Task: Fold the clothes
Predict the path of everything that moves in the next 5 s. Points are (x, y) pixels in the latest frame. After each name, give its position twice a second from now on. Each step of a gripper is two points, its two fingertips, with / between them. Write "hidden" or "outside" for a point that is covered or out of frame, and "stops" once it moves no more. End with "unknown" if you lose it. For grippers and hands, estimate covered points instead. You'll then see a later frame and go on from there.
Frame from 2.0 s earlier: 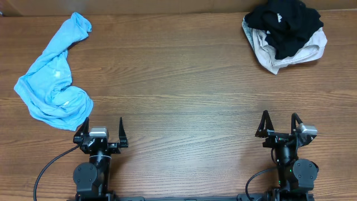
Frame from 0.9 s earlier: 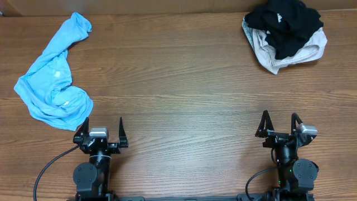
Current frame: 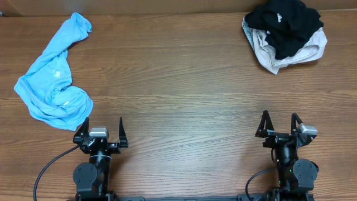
light blue t-shirt: (54, 80) (54, 80) (54, 80) (54, 80) (54, 80) (54, 80) (54, 80) (55, 81) (70, 68) (88, 53) (107, 35)
robot's left gripper: (89, 119)/(120, 118) (89, 116)/(121, 117) (84, 114)/(117, 115) (82, 94)/(118, 99) (97, 73)/(128, 78) (100, 82)/(127, 84) (77, 94)/(99, 92) (73, 99)/(90, 96) (83, 104)/(86, 103) (94, 72)/(94, 72) outside
robot's right gripper: (265, 112)/(293, 114) (267, 110)/(295, 112) (267, 109)/(297, 106) (264, 106)/(296, 97) (239, 85)/(259, 78) (205, 84)/(224, 80) (206, 79)/(221, 76) (202, 84)/(215, 82) (203, 84)/(216, 82) (202, 83)/(215, 81) (200, 81)/(212, 79)

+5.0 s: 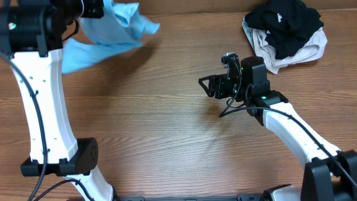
light blue t-shirt: (107, 35) (141, 55) (131, 48) (144, 50) (143, 50) (143, 50) (147, 51) (157, 63) (167, 77) (177, 91) (190, 99)
robot's left gripper: outside outside outside outside outside outside outside outside (83, 24)/(83, 24) (82, 24)/(82, 24) (75, 28)/(75, 28)
robot's right gripper: (200, 81)/(212, 79) (202, 73)/(215, 69) (176, 84)/(189, 74) (152, 90)/(168, 78) (163, 77)/(181, 70) (162, 77)/(176, 72) (178, 74)/(178, 74) (227, 73)/(227, 73) (231, 104)/(231, 104) (252, 111)/(252, 111) (272, 117)/(272, 117)

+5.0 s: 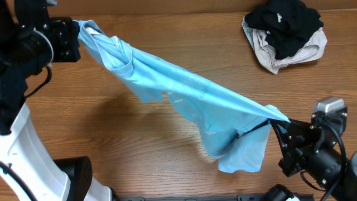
light blue t-shirt: (190, 99) (167, 107) (165, 109) (163, 104) (161, 98) (161, 97) (161, 97) (161, 97) (160, 97) (160, 97) (157, 89)
robot's left gripper: (75, 28)/(75, 28) (82, 55)/(82, 55) (72, 72)/(72, 71) (56, 67)/(79, 57) (100, 39)/(126, 40) (161, 40)/(182, 53) (163, 47)/(179, 58) (169, 48)/(182, 57) (171, 51)/(180, 58) (170, 50)/(172, 51) (169, 35)/(171, 36)
robot's right gripper: (272, 117)/(272, 117) (223, 92)/(224, 92) (177, 78)/(177, 78) (178, 41)/(203, 37) (206, 63)/(232, 62) (229, 63)/(256, 68) (234, 61)/(261, 68) stops

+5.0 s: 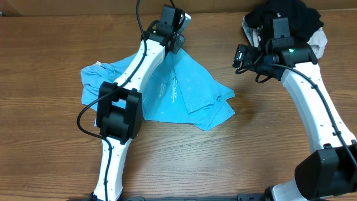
robot's left gripper: (169, 35)/(171, 36) (170, 35)/(177, 40) (171, 40)/(183, 48) (174, 40)/(179, 43) (170, 40)/(170, 40) (155, 17)/(155, 17) (128, 13)/(128, 13) (121, 18)/(121, 18) (116, 18)/(116, 18) stops
robot's right gripper: (236, 60)/(263, 66) (236, 60)/(263, 66) (236, 60)/(263, 66) (236, 59)/(263, 66) (236, 59)/(263, 65) (229, 68)/(256, 73) (192, 96)/(213, 89) (181, 114)/(200, 101) (180, 120)/(198, 107) (183, 114)/(198, 102) (183, 109)/(194, 99)

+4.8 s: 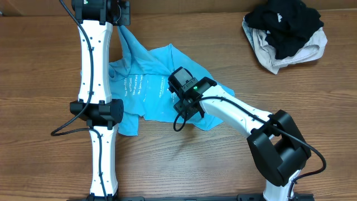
light blue t-shirt: (154, 87) (154, 87) (154, 87) (156, 83) (164, 77) (172, 92) (185, 140) (195, 178) (179, 142) (167, 113) (170, 114)
robot's left gripper: (116, 17)/(116, 17) (113, 17)/(113, 17) (111, 17)/(111, 17) (100, 12)/(100, 12) outside outside outside outside (11, 26)/(11, 26) (81, 13)/(81, 13) (100, 26)/(100, 26)
robot's right gripper: (184, 112)/(196, 101) (186, 110)/(194, 102) (196, 103)/(196, 103) (215, 66)/(216, 66) (283, 33)/(284, 33) (336, 70)/(336, 70) outside outside (265, 64)/(265, 64) (227, 60)/(227, 60) (215, 34)/(233, 34)

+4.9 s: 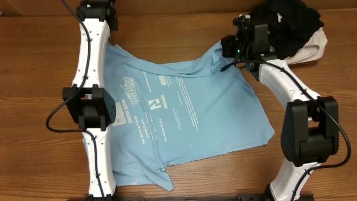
robot's left gripper: (97, 24)/(97, 24) (102, 27)/(102, 27) (105, 30)/(106, 30) (98, 32)/(98, 32) (98, 33)/(98, 33) (98, 34)/(98, 34) (98, 34)/(98, 34) (90, 21)/(91, 21) (79, 39)/(79, 39) (89, 67)/(89, 67) (98, 92)/(98, 92)
robot's right gripper: (221, 39)/(226, 39) (214, 53)/(236, 55) (204, 68)/(220, 68) (216, 67)/(226, 68) (217, 67)/(226, 68) (216, 68)/(224, 68) (220, 69)/(220, 69) (227, 40)/(227, 40) (252, 56)/(252, 56) (257, 66)/(257, 66) (258, 84)/(258, 84)

